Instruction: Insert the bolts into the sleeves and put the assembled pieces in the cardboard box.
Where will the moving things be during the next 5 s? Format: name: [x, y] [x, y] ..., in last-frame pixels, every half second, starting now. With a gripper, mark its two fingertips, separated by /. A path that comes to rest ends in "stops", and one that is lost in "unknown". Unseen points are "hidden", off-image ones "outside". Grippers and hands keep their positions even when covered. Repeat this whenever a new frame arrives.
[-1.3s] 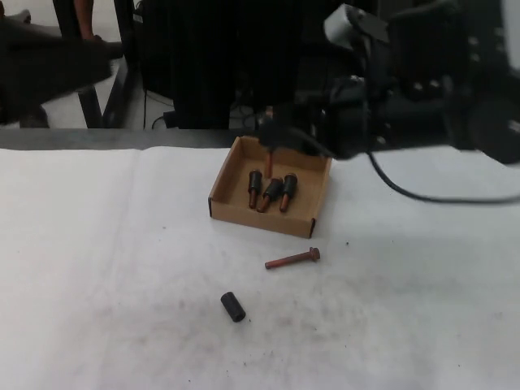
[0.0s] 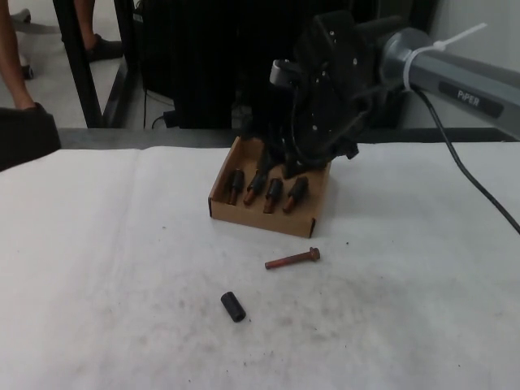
copper-colored bolt: [293, 259] [293, 259] [293, 259] [293, 259] [293, 259] [293, 259] [293, 259] [293, 258] [292, 257] [290, 255] [286, 248]
left gripper: [54, 124]/[59, 141] [67, 138]/[71, 153] [81, 153]/[83, 164] [92, 165]/[93, 173] stops
right gripper: [261, 168]/[286, 173] [338, 203]/[357, 192] [416, 238]/[427, 212] [450, 257]/[466, 230] [365, 259]/[366, 234] [298, 260]/[287, 237] [304, 261]/[295, 238] [309, 261]/[302, 239] [308, 262]/[302, 241] [284, 262]/[276, 240] [276, 258]/[268, 236]

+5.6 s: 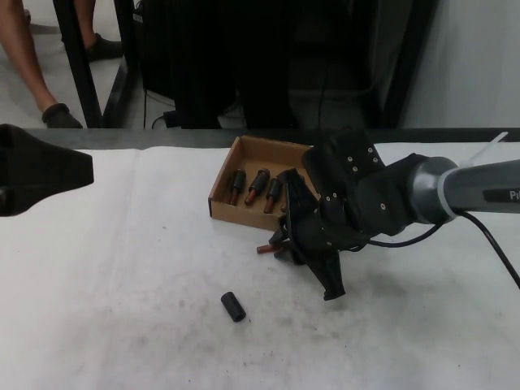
copper-colored bolt: [284, 245] [285, 247] [308, 262] [328, 296] [340, 322] [342, 333] [341, 339] [341, 339] [343, 339] [350, 337] [396, 299]
left gripper: [92, 165]/[93, 173] [92, 165]/[93, 173] [92, 165]/[93, 173] [92, 165]/[93, 173] [91, 156]/[92, 164] [91, 132]/[92, 141] [90, 123]/[92, 132] [90, 123]/[92, 132] [90, 123]/[92, 132] [84, 137]/[86, 146] [140, 249]/[177, 227]
right gripper: [275, 255]/[269, 242] [276, 256]/[271, 244] [306, 274]/[296, 266] [333, 308]/[321, 304] [349, 334]/[336, 332] [352, 345]/[338, 345] [359, 352]/[332, 350] [354, 341]/[328, 340] [349, 337]/[336, 336] [355, 334]/[341, 334] [398, 290]/[383, 292]

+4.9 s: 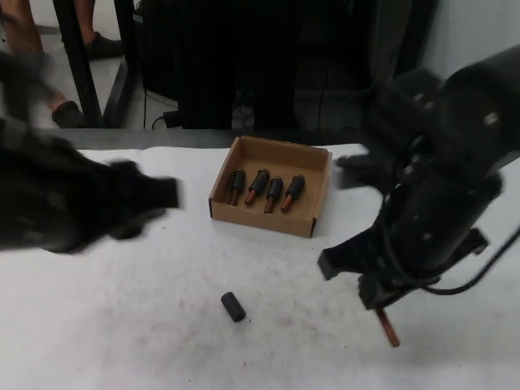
copper-colored bolt: [379, 311] [461, 251] [505, 257] [504, 255] [504, 254] [504, 254] [504, 254] [504, 254] [449, 217] [360, 171] [271, 125]
black sleeve: [233, 306] [233, 306] [233, 306] [233, 306] [233, 306] [233, 306] [233, 306] [253, 302] [271, 213] [266, 207] [262, 202]
left gripper: [130, 227]/[161, 209] [179, 334]/[243, 300] [208, 336]/[264, 295] [210, 331]/[266, 290] [213, 331]/[266, 289] [219, 332]/[262, 292] [226, 318]/[247, 301] [244, 313]/[268, 301] [261, 222]/[282, 222] [259, 213]/[281, 215] [257, 205]/[280, 208]
right gripper: [383, 305]/[368, 307] [458, 231]/[443, 234] [501, 242]/[487, 246] [500, 241]/[486, 245] [500, 241]/[486, 245] [500, 241]/[486, 245] [500, 241]/[486, 245] [500, 241]/[486, 245] [447, 201]/[432, 205] [362, 153]/[347, 155] [277, 105]/[262, 106]

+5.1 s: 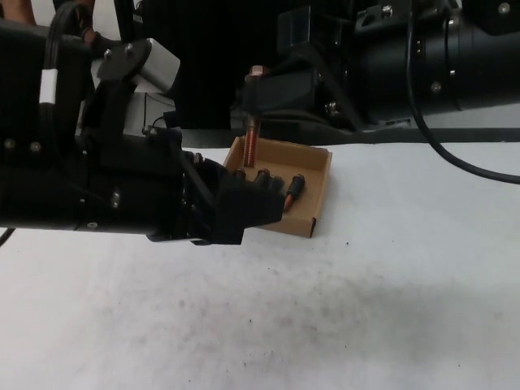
copper-colored bolt: [253, 116] [260, 115] [263, 114] [261, 113] [260, 110] [261, 127] [245, 144] [233, 140] [229, 121] [236, 144] [244, 166]
black sleeve: [262, 201] [257, 190] [252, 182] [249, 173] [253, 158] [257, 154] [246, 142] [236, 129] [232, 114] [239, 137] [246, 159]
left gripper: [257, 203]/[280, 206] [251, 193]/[272, 197] [246, 186]/[265, 190] [245, 178]/[264, 182] [249, 162]/[267, 165] [253, 158]/[271, 161] [244, 145]/[262, 147] [234, 133]/[250, 136] [227, 121]/[245, 124] [228, 140]/[249, 144] [229, 160]/[253, 163]
right gripper: [260, 95]/[245, 96] [266, 94]/[252, 95] [269, 93]/[256, 94] [269, 92]/[255, 93] [268, 90]/[254, 91] [267, 106]/[253, 107] [257, 122]/[242, 126] [299, 122]/[283, 129] [448, 140]/[440, 150] [459, 145]/[452, 154] [470, 149]/[465, 158]

